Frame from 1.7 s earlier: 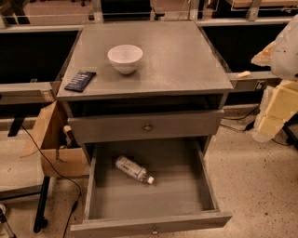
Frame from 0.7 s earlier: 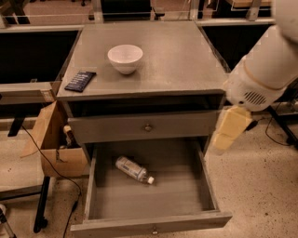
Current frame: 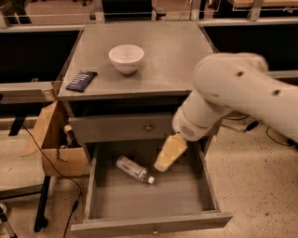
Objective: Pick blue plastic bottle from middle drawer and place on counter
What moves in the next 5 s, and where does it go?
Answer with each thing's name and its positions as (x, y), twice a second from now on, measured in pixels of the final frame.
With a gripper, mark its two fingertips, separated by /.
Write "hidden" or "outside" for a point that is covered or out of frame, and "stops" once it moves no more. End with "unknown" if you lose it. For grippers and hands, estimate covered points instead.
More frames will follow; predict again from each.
robot gripper with yellow fingers: (159, 168)/(165, 156) (130, 173)/(140, 160) (121, 175)/(133, 162) (122, 175)/(135, 164) (123, 175)/(138, 165) (119, 177)/(139, 170) (115, 177)/(139, 173) (113, 180)/(140, 177) (112, 184)/(140, 180) (111, 185)/(140, 180) (116, 184)/(138, 180)

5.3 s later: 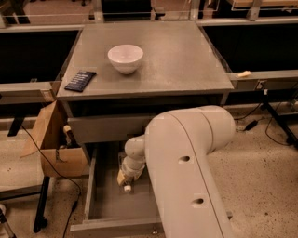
clear plastic bottle with blue label: (126, 171) (131, 171) (141, 171) (152, 170) (171, 158) (192, 139) (212, 119) (222, 109) (223, 110) (220, 91) (217, 71)
robot gripper with yellow fingers: (120, 183)/(134, 181) (125, 184)/(139, 183) (136, 185)/(150, 183) (150, 187)/(164, 183) (172, 178)/(187, 173) (193, 160)/(208, 155) (213, 141)/(230, 136) (221, 131)/(239, 126) (223, 132)/(241, 126) (220, 113)/(238, 107) (217, 94)/(235, 88)

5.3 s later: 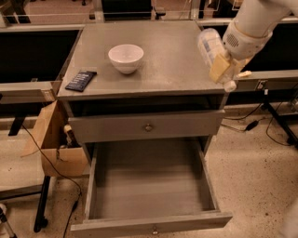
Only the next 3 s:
clear plastic bottle with blue label: (216, 58) (202, 43) (189, 39) (180, 45) (174, 52) (170, 60) (163, 70)
robot gripper with yellow fingers: (215, 81)/(233, 76) (199, 65)/(217, 62) (183, 60)/(201, 58) (172, 63)/(189, 64) (165, 68)/(184, 69) (158, 70)/(186, 74) (150, 66)/(196, 74)

